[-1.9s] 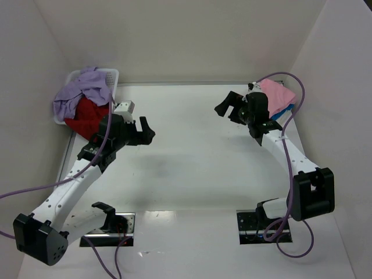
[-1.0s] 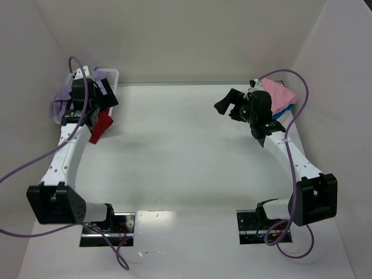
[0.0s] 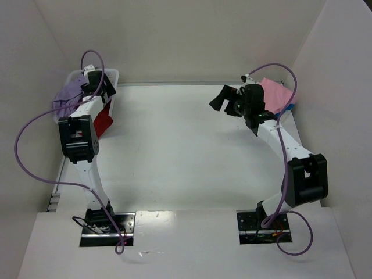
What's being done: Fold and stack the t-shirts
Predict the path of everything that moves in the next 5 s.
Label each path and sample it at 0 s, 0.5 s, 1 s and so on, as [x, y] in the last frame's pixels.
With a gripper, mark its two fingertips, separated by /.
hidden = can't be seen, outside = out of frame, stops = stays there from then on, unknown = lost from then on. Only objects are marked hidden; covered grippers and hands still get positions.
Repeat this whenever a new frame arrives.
purple t-shirt: [81, 94] [112, 96] [166, 101] [212, 138] [201, 163] [194, 150] [188, 146] [181, 141] [181, 141] [179, 142] [178, 143]
robot's left gripper: [96, 97]/[109, 90] [104, 86]/[104, 86] [192, 59]/[192, 59] [175, 87]/[175, 87] [165, 97]/[165, 97] [148, 69]/[148, 69] [152, 57]/[152, 57] [165, 62]/[165, 62] [165, 71]/[165, 71] [150, 74]/[150, 74] [148, 74]/[148, 74]
robot's right gripper: [210, 103]/[225, 107] [210, 102]/[225, 106] [211, 90]/[226, 94] [218, 85]/[234, 90] [221, 92]/[238, 96] [217, 109]/[232, 112] [198, 146]/[212, 144] [183, 112]/[199, 107] [170, 101]/[183, 96] [185, 131]/[201, 128] [180, 155]/[196, 153]

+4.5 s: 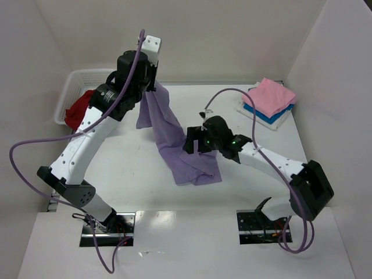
purple t-shirt: [179, 142] [178, 143] [178, 143] [177, 143] [177, 107] [177, 86] [175, 98] [189, 102] [194, 144] [194, 158] [194, 159]
robot's left gripper: [150, 74]/[150, 74] [146, 76]/[146, 76] [142, 77]/[142, 77] [139, 78]/[139, 78] [122, 71]/[122, 71] [99, 63]/[99, 63] [94, 65]/[94, 65] [88, 77]/[88, 77] [125, 123]/[125, 123] [140, 149]/[140, 149] [136, 152]/[155, 153]
robot's right gripper: [184, 148]/[200, 146] [179, 151]/[194, 151] [173, 154]/[186, 154] [185, 151]/[185, 151] [218, 82]/[218, 82] [254, 33]/[254, 33] [252, 53]/[252, 53] [267, 46]/[267, 46] [249, 66]/[249, 66] [227, 113]/[227, 113] [226, 114]/[226, 114]

